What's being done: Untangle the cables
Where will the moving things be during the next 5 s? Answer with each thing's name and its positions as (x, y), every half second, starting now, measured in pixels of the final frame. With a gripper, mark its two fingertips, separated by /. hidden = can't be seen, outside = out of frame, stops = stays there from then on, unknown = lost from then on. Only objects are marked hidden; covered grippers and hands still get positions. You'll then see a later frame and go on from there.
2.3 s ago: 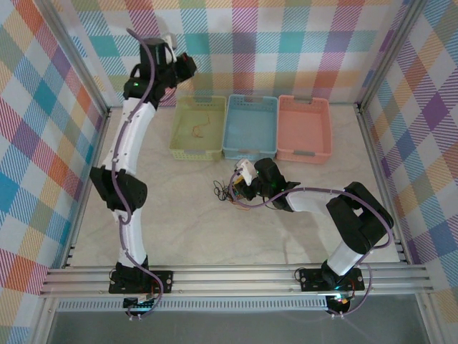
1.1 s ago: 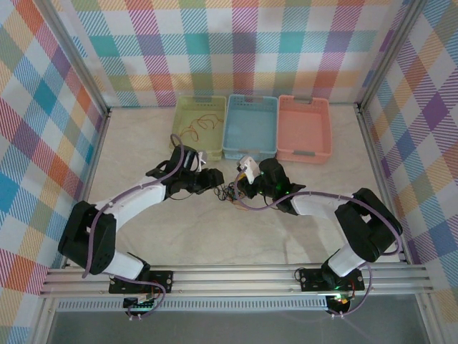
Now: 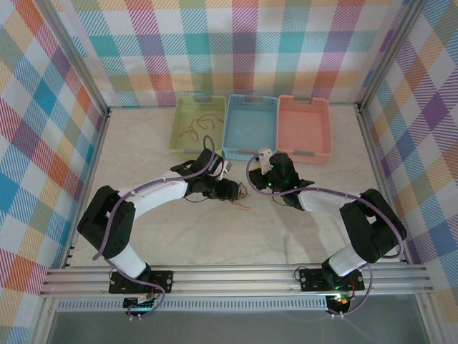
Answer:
orange cable: (240, 198) (240, 198) (240, 198) (240, 198) (240, 198) (242, 197) (239, 199) (240, 199) (241, 199) (243, 208) (238, 205)
green cable: (234, 193) (234, 193) (234, 193) (234, 193) (235, 193) (235, 195) (233, 196) (233, 196) (235, 198) (237, 204) (234, 199)
black cable: (227, 193) (227, 193) (227, 193) (227, 193) (227, 193) (229, 200) (223, 201) (223, 201) (232, 203) (234, 201) (230, 199)
robot's left gripper: (227, 194)/(237, 194) (234, 193)/(240, 194) (237, 193)/(238, 193) (234, 193)/(240, 193) (238, 193)/(238, 193) (233, 184)/(233, 184) (229, 185)/(229, 185) (229, 185)/(230, 185) (237, 183)/(237, 183) (231, 178)/(231, 178) (217, 177)/(217, 177)
robot's right gripper: (250, 172)/(254, 170) (250, 173)/(254, 171) (250, 173)/(253, 172) (249, 173)/(253, 172) (249, 174)/(253, 172) (240, 178)/(243, 175) (235, 181)/(239, 176) (231, 184)/(234, 178) (230, 183)/(233, 180) (232, 182)/(234, 180) (233, 180)/(236, 178)

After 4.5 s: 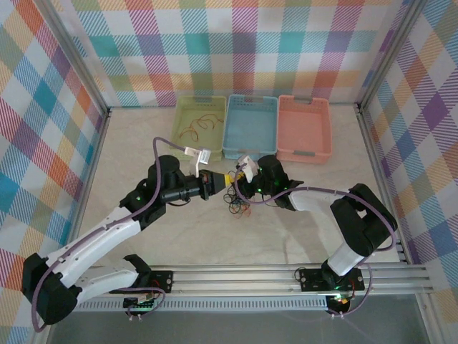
black cable: (233, 187) (226, 186) (222, 185) (223, 185) (217, 180) (208, 187) (207, 193) (214, 189) (227, 179) (233, 170) (235, 158)
orange cable: (243, 208) (238, 205) (239, 203) (235, 206) (232, 196) (211, 223) (201, 246) (205, 244) (220, 234) (227, 226) (227, 214)
green cable: (237, 204) (234, 199) (235, 198) (233, 200) (232, 192) (209, 218) (201, 239) (209, 236) (216, 229) (219, 225) (219, 218)
black cable: (234, 201) (230, 199) (230, 197) (230, 198) (229, 189) (206, 216) (200, 235) (210, 231) (225, 221) (229, 215) (228, 206)
robot's left gripper: (230, 178)/(231, 178) (217, 177)/(217, 177) (203, 176)/(203, 176) (211, 178)/(211, 178) (204, 173)/(204, 173) (191, 172)/(191, 173) (204, 169)/(205, 169) (214, 158)/(214, 158) (226, 148)/(226, 148) (231, 142)/(231, 142) (234, 136)/(235, 136)
robot's right gripper: (232, 182)/(234, 180) (233, 180)/(236, 178) (235, 176)/(238, 173) (235, 183)/(239, 179) (241, 175)/(245, 172) (245, 176)/(252, 172) (236, 183)/(240, 177) (228, 188)/(231, 182) (223, 196)/(225, 189) stops

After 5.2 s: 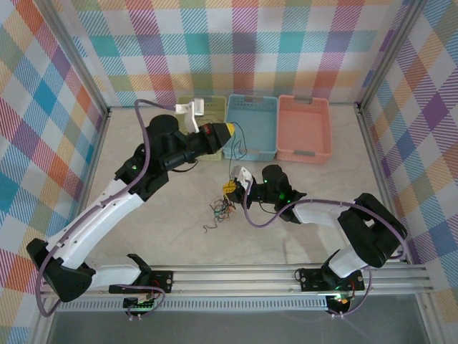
black cable: (235, 153) (220, 140) (205, 139) (210, 176) (210, 184) (229, 126) (246, 116) (250, 129) (248, 125) stops
green cable: (218, 214) (223, 206) (225, 207) stops
black cable: (227, 203) (229, 199) (233, 201) (235, 202) stops
robot's left gripper: (233, 128)/(233, 128) (209, 108)/(209, 108) (190, 109)/(190, 109) (204, 149)/(204, 149) (205, 147)/(205, 147) (224, 95)/(224, 95) (246, 67)/(246, 67) (241, 120)/(257, 116) (210, 119)/(226, 115) (201, 178)/(216, 175) (204, 182)/(218, 179)
robot's right gripper: (222, 191)/(224, 188) (222, 189)/(223, 187) (225, 191)/(226, 189) (227, 189)/(229, 186) (235, 179)/(238, 176) (253, 168)/(258, 166) (253, 169)/(257, 167) (251, 170)/(255, 168) (250, 171)/(253, 169) (248, 172)/(252, 170) (244, 175)/(248, 172)

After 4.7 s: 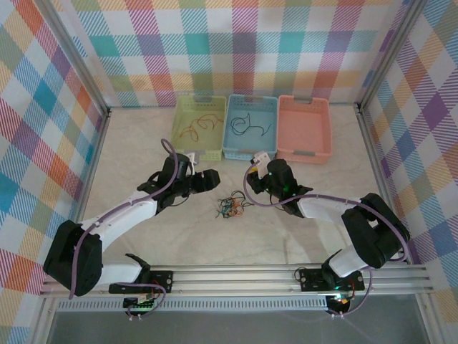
orange cable: (235, 208) (235, 208) (235, 208) (235, 208) (235, 208) (235, 208) (235, 208) (233, 205) (229, 203) (226, 205) (224, 207)
black cable: (238, 201) (238, 201) (238, 201) (238, 201) (238, 201) (238, 201) (238, 201) (236, 201) (232, 202) (229, 204) (226, 205)
robot's left gripper: (203, 180)/(218, 177) (207, 184)/(220, 180) (221, 193)/(233, 190) (217, 195)/(230, 197) (215, 201)/(227, 204) (216, 200)/(226, 203) (222, 200)/(228, 202) (226, 199)/(226, 199) (222, 189)/(226, 191) (208, 184)/(222, 187) (197, 181)/(212, 181)
robot's right gripper: (247, 173)/(251, 171) (239, 178)/(243, 175) (238, 177)/(243, 174) (246, 173)/(252, 170) (247, 172)/(253, 169) (247, 172)/(253, 169) (247, 173)/(253, 169) (246, 173)/(252, 169) (244, 173)/(250, 169) (237, 177)/(243, 173) (217, 202)/(221, 192)

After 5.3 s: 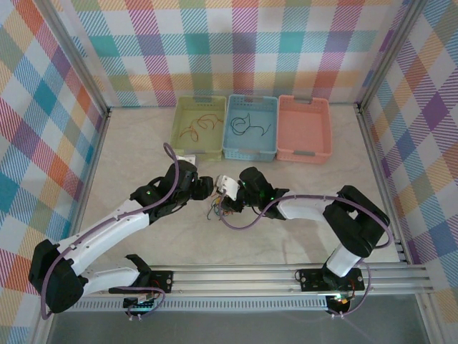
orange cable: (223, 206) (223, 206) (223, 205) (222, 204) (224, 201) (233, 196) (236, 195) (235, 196) stops
green cable: (218, 207) (218, 207) (218, 207) (218, 207) (220, 204) (229, 196) (231, 195) (229, 196) stops
black cable: (225, 205) (225, 205) (225, 205) (225, 205) (228, 204) (236, 199) stops
robot's left gripper: (194, 182)/(209, 182) (191, 181)/(206, 181) (188, 179)/(204, 178) (189, 179)/(205, 179) (189, 180)/(205, 180) (203, 186)/(217, 187) (217, 191)/(230, 192) (222, 188)/(233, 189) (228, 189)/(233, 190) (218, 184)/(226, 184) (223, 186)/(230, 186)
robot's right gripper: (217, 201)/(220, 192) (215, 207)/(218, 196) (215, 208)/(218, 198) (217, 204)/(218, 201) (220, 198)/(220, 197) (234, 181)/(234, 181) (231, 182)/(232, 182) stops

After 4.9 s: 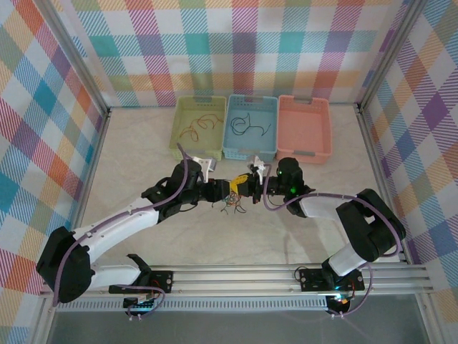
orange cable: (233, 199) (235, 199) (236, 198) (234, 199) (232, 201) (231, 200) (231, 198) (232, 191) (231, 191) (227, 198) (223, 203)
green cable: (228, 199) (230, 199) (232, 199) (229, 200) (227, 202) (228, 202) (230, 201) (236, 194) (235, 194) (230, 196) (225, 198)
black cable: (235, 201) (237, 201) (235, 196) (235, 198) (234, 199) (233, 200) (233, 200) (235, 201) (232, 200) (233, 201) (228, 206)
robot's right gripper: (231, 185)/(231, 184) (232, 184)/(232, 184) (232, 183)/(232, 182) (235, 179)/(237, 175) (229, 183)/(232, 177) (227, 184)/(229, 180) (232, 178)/(232, 178) (242, 172)/(242, 171) (243, 173)/(249, 168) (230, 186)/(236, 178) (225, 193)/(230, 181)

